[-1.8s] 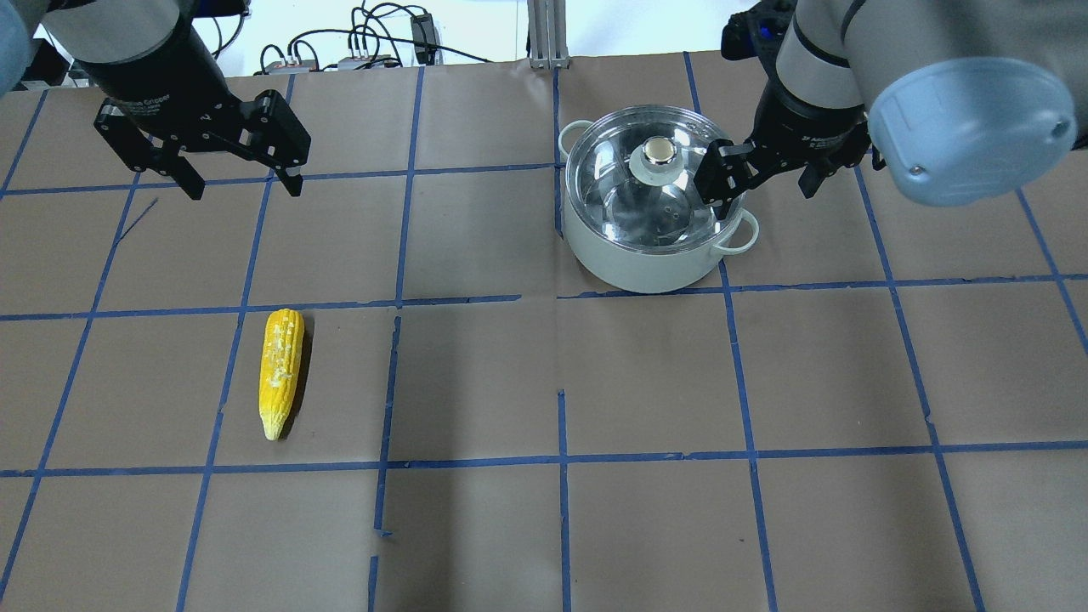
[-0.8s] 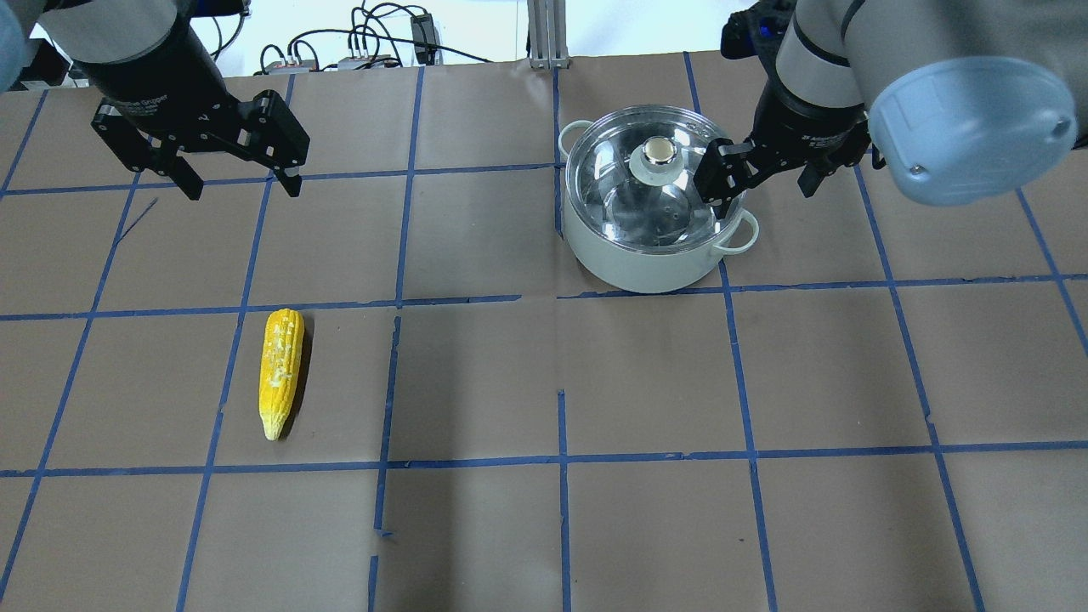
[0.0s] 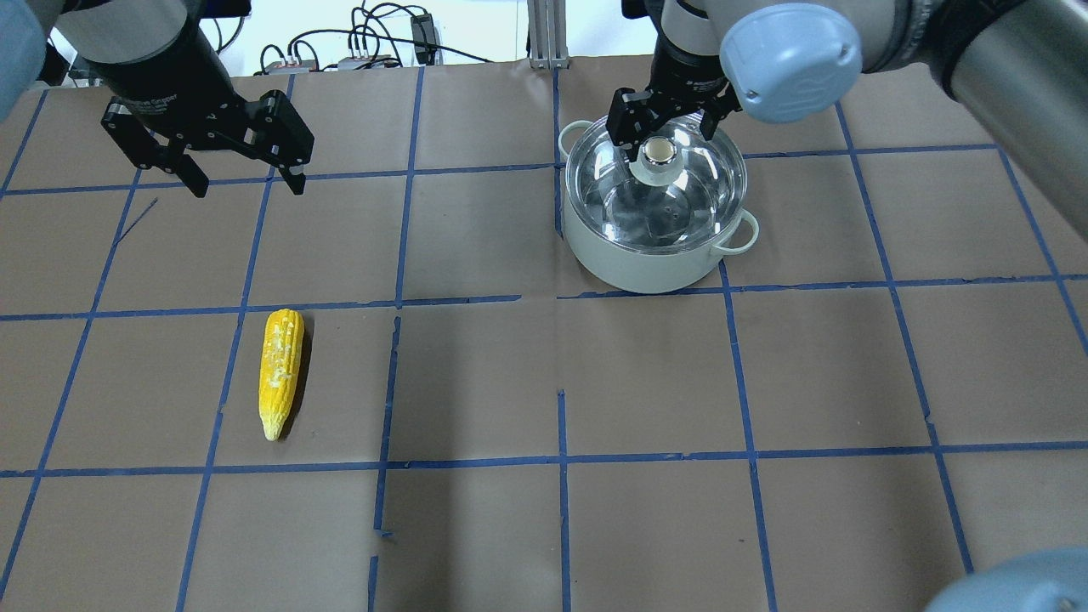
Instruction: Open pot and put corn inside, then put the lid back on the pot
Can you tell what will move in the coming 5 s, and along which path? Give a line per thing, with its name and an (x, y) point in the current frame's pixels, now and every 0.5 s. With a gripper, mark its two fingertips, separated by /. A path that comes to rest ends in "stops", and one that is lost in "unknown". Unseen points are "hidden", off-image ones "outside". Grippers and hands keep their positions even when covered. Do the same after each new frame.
glass pot lid: (656, 179) (656, 179) (656, 179) (656, 179) (657, 177) (687, 165) (729, 176) (769, 217) (799, 251) stops
robot's left gripper: (208, 190)/(298, 187) (228, 174)/(313, 171) (235, 174)/(319, 171) (234, 173)/(318, 170) (234, 177)/(318, 174) (232, 172)/(317, 170) (230, 170)/(314, 169) stops
robot's right gripper: (632, 163)/(701, 145) (617, 165)/(681, 147) (617, 164)/(679, 146) (621, 168)/(677, 152) (638, 165)/(672, 155) (659, 138)/(695, 126) (731, 168)/(774, 155) (769, 223)/(813, 210) (775, 231)/(820, 218) stops

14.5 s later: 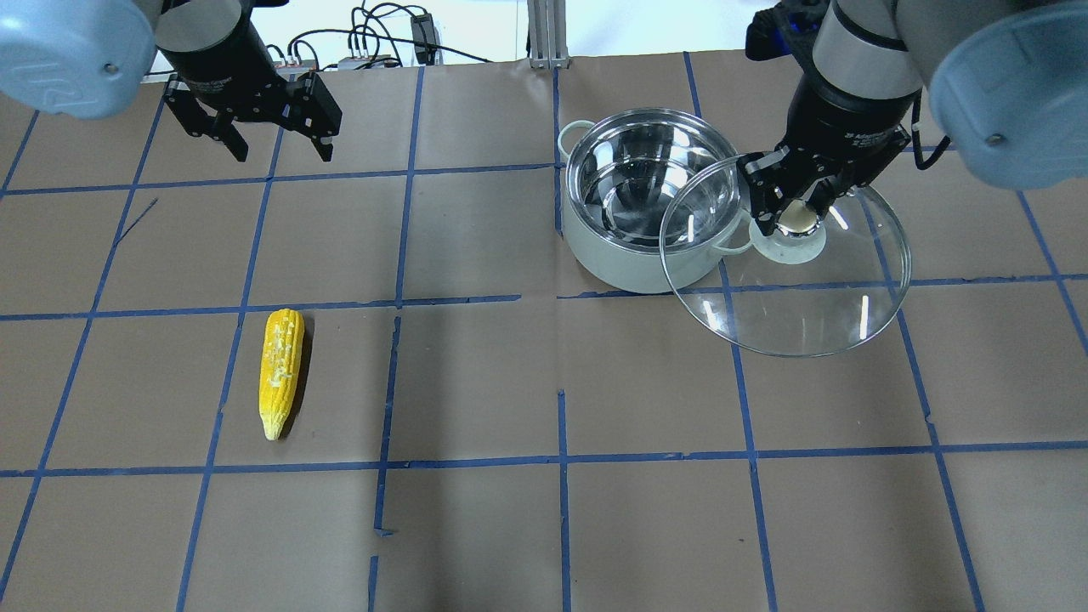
glass pot lid: (785, 253) (785, 253) (784, 253) (788, 254) (806, 259) (823, 264) (821, 265) (810, 256) (799, 243) stops
robot's left gripper: (246, 154)/(324, 154) (246, 146)/(324, 146) (241, 146)/(320, 146) (222, 165)/(300, 165) (223, 155)/(302, 156) (214, 158)/(296, 159) (212, 169)/(294, 164) (187, 172)/(271, 164) (198, 139)/(277, 132) (190, 129)/(270, 122) (189, 130)/(268, 123)
robot's right gripper: (762, 235)/(807, 223) (761, 235)/(806, 222) (761, 235)/(806, 223) (761, 234)/(806, 222) (766, 229)/(812, 216) (797, 241)/(848, 224) (797, 254)/(847, 238) (784, 237)/(832, 223) (770, 227)/(816, 214) stops

